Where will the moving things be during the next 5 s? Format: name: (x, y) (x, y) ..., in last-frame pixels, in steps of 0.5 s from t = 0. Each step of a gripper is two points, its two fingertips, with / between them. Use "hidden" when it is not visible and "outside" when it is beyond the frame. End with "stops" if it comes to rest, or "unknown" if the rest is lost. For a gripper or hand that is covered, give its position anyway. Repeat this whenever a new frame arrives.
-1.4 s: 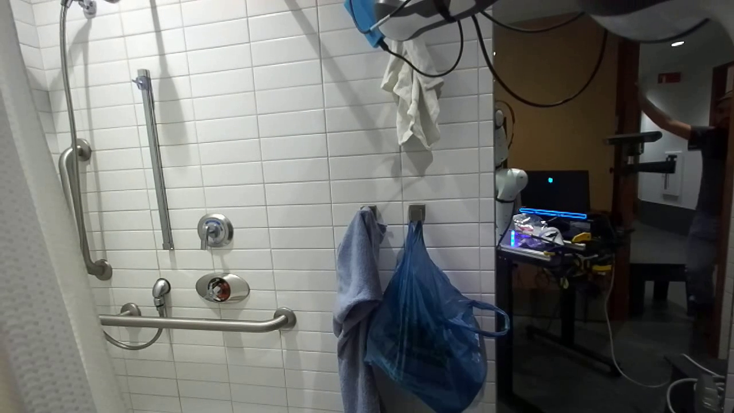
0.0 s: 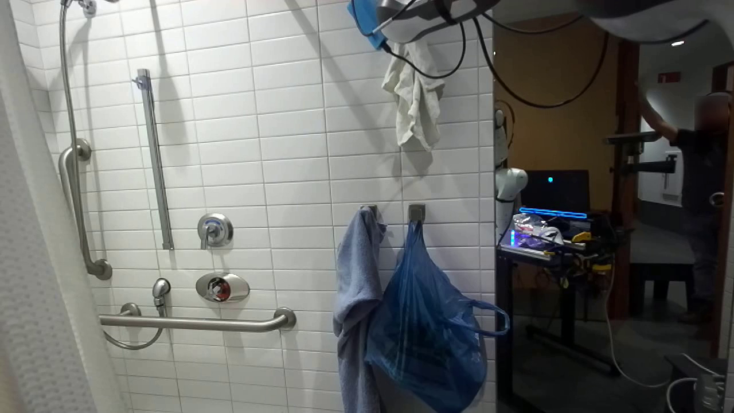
white cloth: (414, 89) (417, 88) (420, 86) (422, 84) (428, 84) (430, 84) (431, 84) (434, 85) (435, 86) (433, 87) (426, 83)
gripper: (411, 29)/(410, 28) (417, 29)/(416, 28) (419, 30)/(418, 29) (424, 30)/(424, 29) (430, 30)/(429, 29) (431, 30)/(431, 29) (431, 31)/(431, 30) (431, 32)/(431, 31) (432, 34)/(431, 33) (430, 32)/(429, 31) (424, 27)/(423, 26)

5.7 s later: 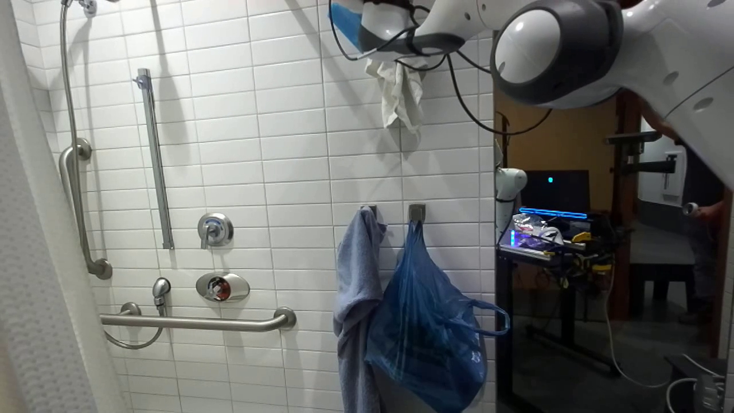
white cloth: (397, 72) (385, 71) (372, 71) (372, 61) (385, 36) (393, 48) (401, 60) (401, 99) (425, 123) (428, 128) (431, 109)
gripper: (391, 11)/(390, 10) (376, 8)/(375, 7) (365, 9)/(364, 8) (370, 1)/(369, 0) outside outside outside (395, 43)/(394, 43) (415, 66)/(414, 66) (422, 75)/(421, 75) (429, 53)/(429, 52)

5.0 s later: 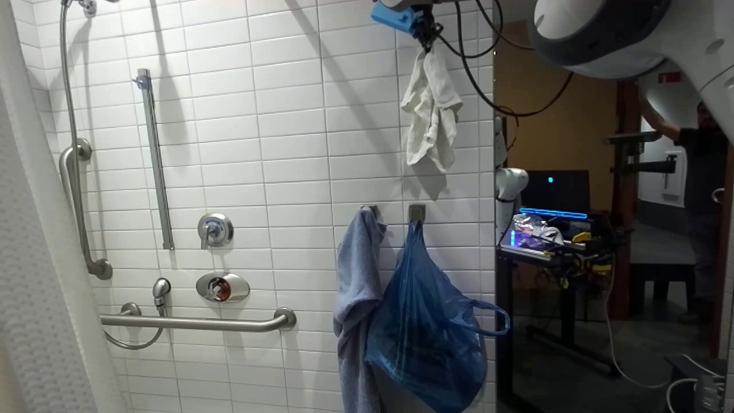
white cloth: (431, 109) (443, 82) (454, 54) (442, 55) (419, 57) (411, 65) (425, 100) (424, 102) (422, 100) (422, 92) (435, 67)
gripper: (429, 53)/(429, 52) (439, 12)/(438, 12) outside outside outside (407, 2)/(406, 1) (418, 42)/(417, 41) (428, 88)/(427, 88) (417, 61)/(416, 61) (417, 35)/(416, 34) (432, 0)/outside

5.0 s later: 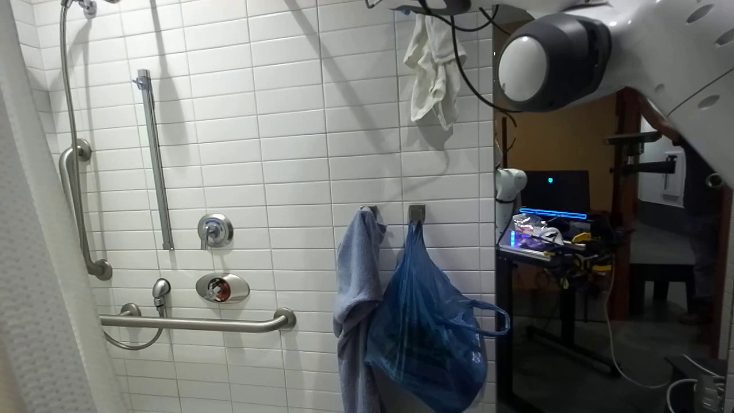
white cloth: (435, 67) (437, 48) (404, 52) (406, 67) (408, 82) (414, 109) (412, 93) (415, 91) (418, 95) (422, 99) (425, 102)
gripper: (432, 0)/outside outside outside outside (400, 11)/(399, 10) (407, 52)/(406, 52) (406, 36)/(405, 35) (411, 25)/(410, 25) (413, 29)/(412, 29) (419, 40)/(418, 39) (423, 43)/(421, 42)

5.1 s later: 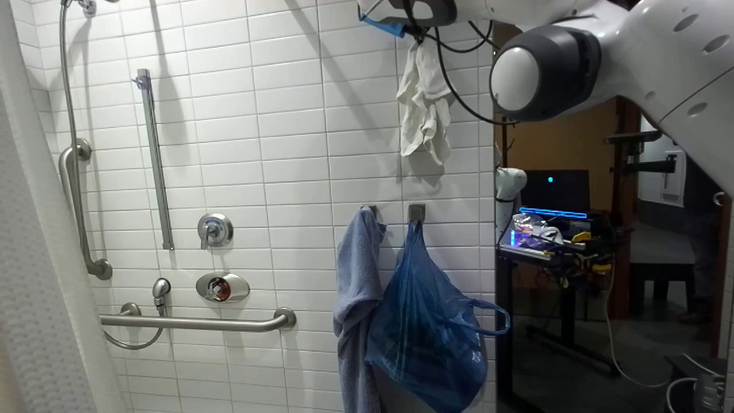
white cloth: (425, 102) (427, 102) (425, 100) (416, 94) (412, 95) (413, 99) (416, 103) (420, 105) (417, 95) (416, 84) (430, 80)
gripper: (423, 43)/(422, 42) (424, 43)/(423, 42) (422, 43)/(421, 42) (409, 34)/(408, 33) (399, 30)/(398, 29) (407, 38)/(405, 37) (417, 49)/(416, 49) (416, 47)/(415, 47) (406, 30)/(405, 30) (411, 21)/(410, 21) (430, 16)/(429, 16)

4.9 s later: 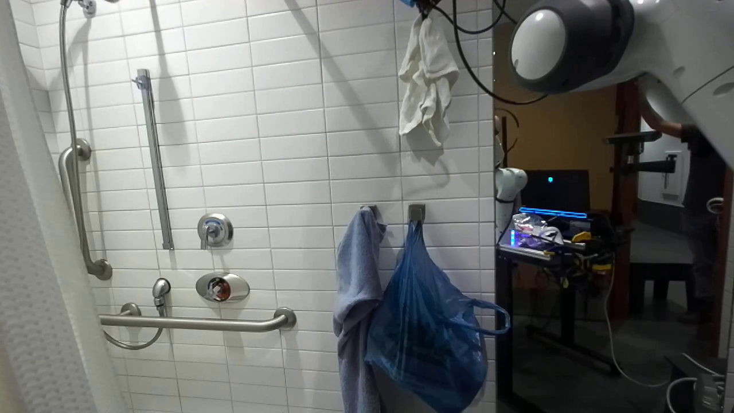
white cloth: (428, 80) (446, 75) (460, 61) (463, 54) (464, 54) (462, 62) (457, 68) (448, 82) (440, 99) (438, 106) (437, 107)
gripper: (427, 17)/(426, 16) (445, 13)/(445, 12) outside outside outside (457, 1)/outside (452, 10)/(451, 9) (442, 26)/(441, 26) (435, 43)/(434, 42) (431, 50)/(431, 50) (431, 50)/(430, 49)

